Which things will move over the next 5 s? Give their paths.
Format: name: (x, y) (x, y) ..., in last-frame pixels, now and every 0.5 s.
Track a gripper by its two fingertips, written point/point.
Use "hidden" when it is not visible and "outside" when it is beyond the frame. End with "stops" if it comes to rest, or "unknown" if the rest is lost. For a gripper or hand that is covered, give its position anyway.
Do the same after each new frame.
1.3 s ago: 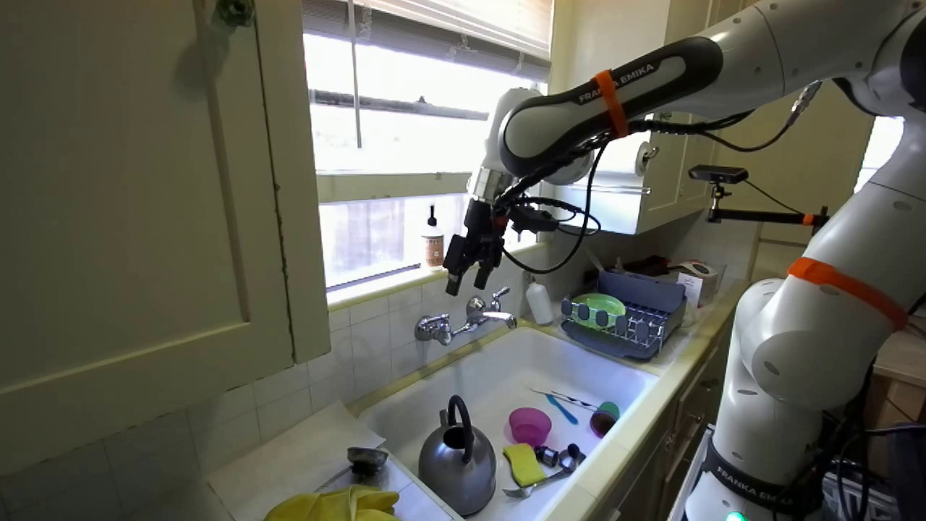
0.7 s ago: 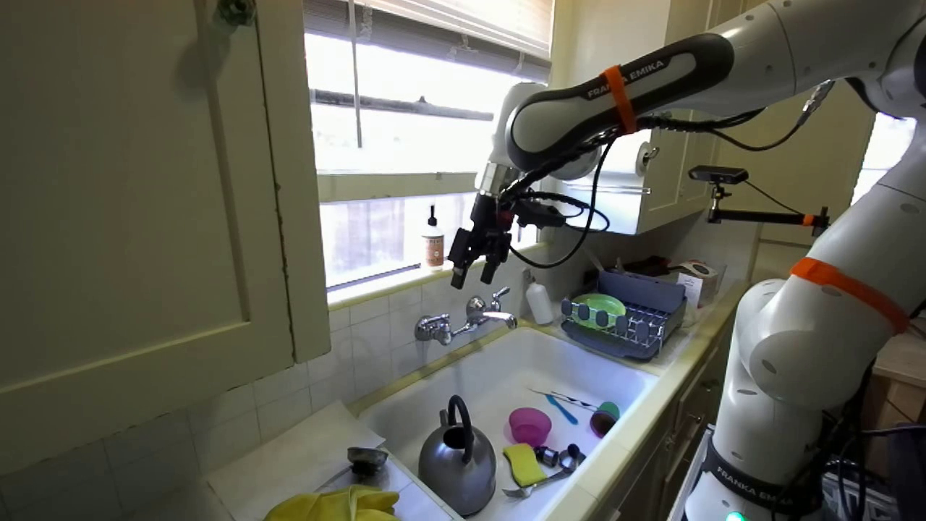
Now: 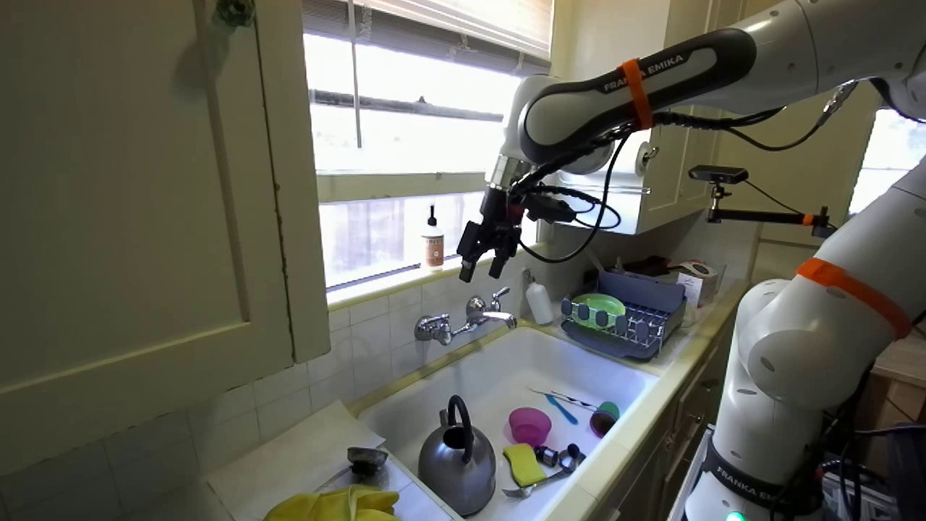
gripper: (492, 278)/(466, 282) (493, 278)/(466, 282) (460, 300)/(440, 308) (437, 327)/(422, 340) (432, 353)/(415, 366) (430, 365)/(413, 377) (410, 398)/(393, 409) (384, 427)/(360, 441) (376, 470)/(351, 492) (384, 505)/outside (382, 503)/outside

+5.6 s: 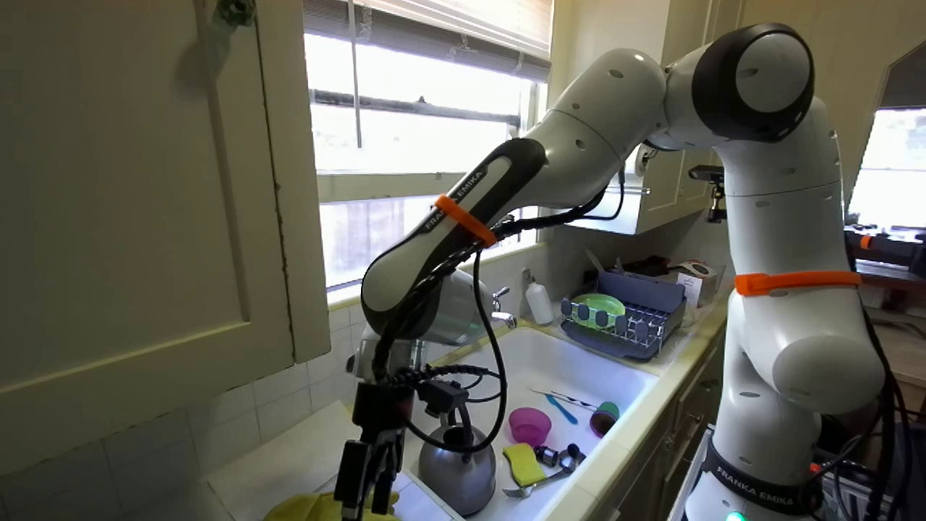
gripper: (379, 514)/outside outside outside outside outside outside outside outside outside outside outside

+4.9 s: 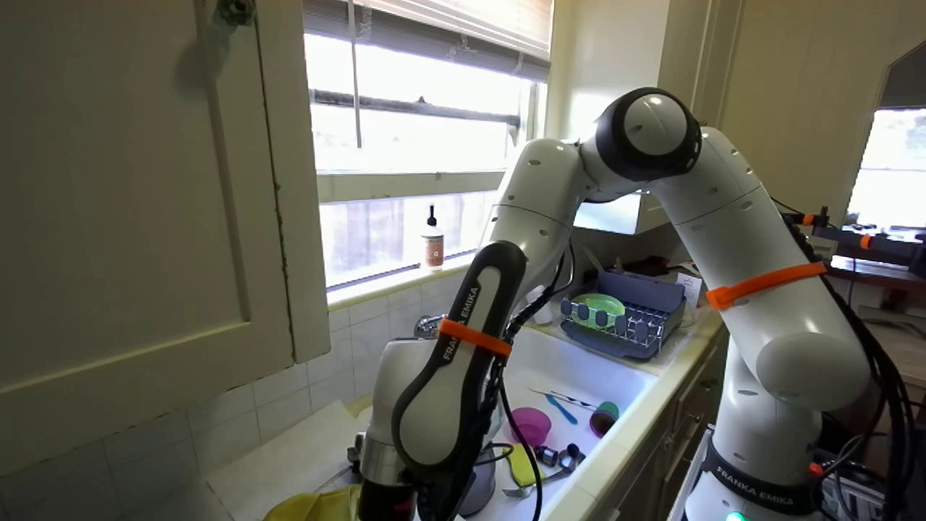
grey quilted oven mitt: hidden hidden (449, 515) (459, 500) (482, 477) (490, 458) (483, 445) (481, 433) (464, 403) (463, 323) (430, 261)
gripper: outside outside outside (431, 501)/(429, 504) (450, 459)/(448, 460) (469, 419)/(465, 421) (473, 393)/(468, 395) (479, 383)/(473, 384) (466, 363)/(460, 364) (475, 288)/(469, 287) (447, 237)/(441, 235)

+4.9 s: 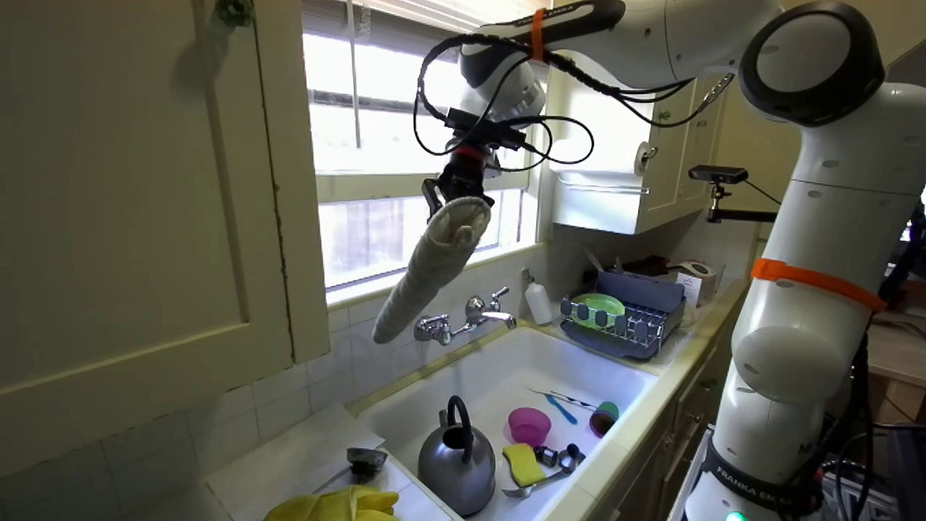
grey quilted oven mitt: (433, 265) (410, 237) (388, 210) (374, 170) (361, 131) (349, 99) (339, 84) (330, 69) (326, 65) stops
gripper: (454, 243)/(448, 241) (421, 206)/(415, 204) (420, 193)/(414, 191) (426, 148)/(421, 145) (402, 122)/(397, 119) (382, 92)/(378, 88) (365, 64)/(361, 60) (353, 53)/(350, 49) (351, 56)/(347, 52) (342, 54)/(339, 50) (341, 51)/(338, 47)

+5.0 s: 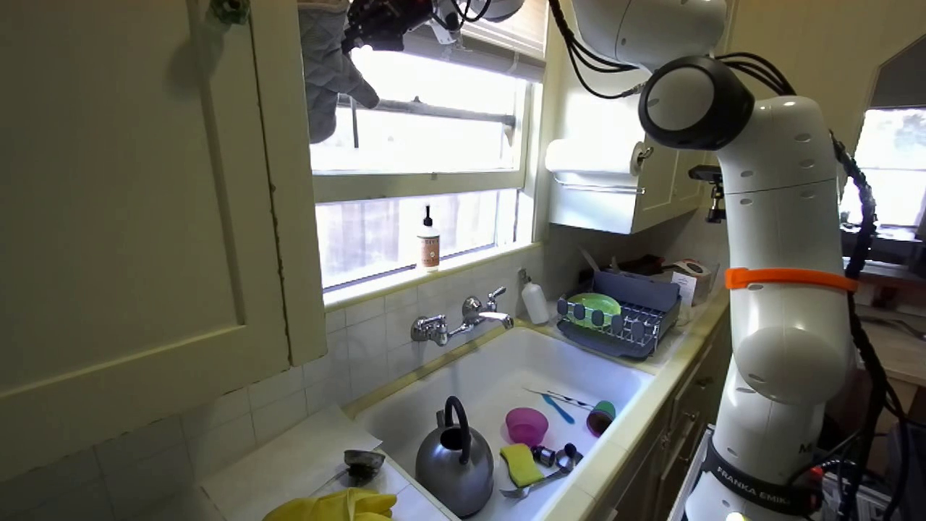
gripper: (341, 51)/(338, 47) (348, 44)/(345, 40) (351, 50)/(347, 46) (350, 38)/(347, 33) (346, 28)/(343, 23) (341, 31)/(338, 26) (341, 33)/(338, 28) (344, 38)/(340, 33) (344, 37)/(341, 32) (347, 42)/(343, 38) (354, 45)/(349, 41)

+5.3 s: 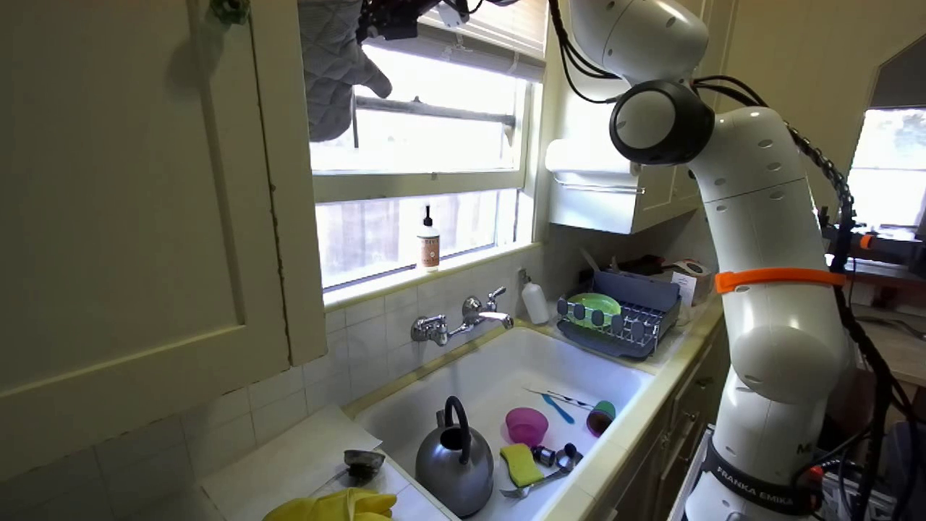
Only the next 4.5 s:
grey quilted oven mitt: (330, 61) (334, 52) (336, 49) (337, 51) (332, 55) (329, 59) (326, 61) (324, 66) (327, 74) (330, 79)
gripper: (354, 41)/(350, 37) (358, 31)/(354, 27) (363, 23)/(359, 19) (364, 24)/(360, 20) (359, 31)/(354, 27) (356, 37)/(351, 33) (350, 38)/(346, 34) (347, 44)/(342, 40) (350, 55)/(345, 52) (355, 59)/(350, 56)

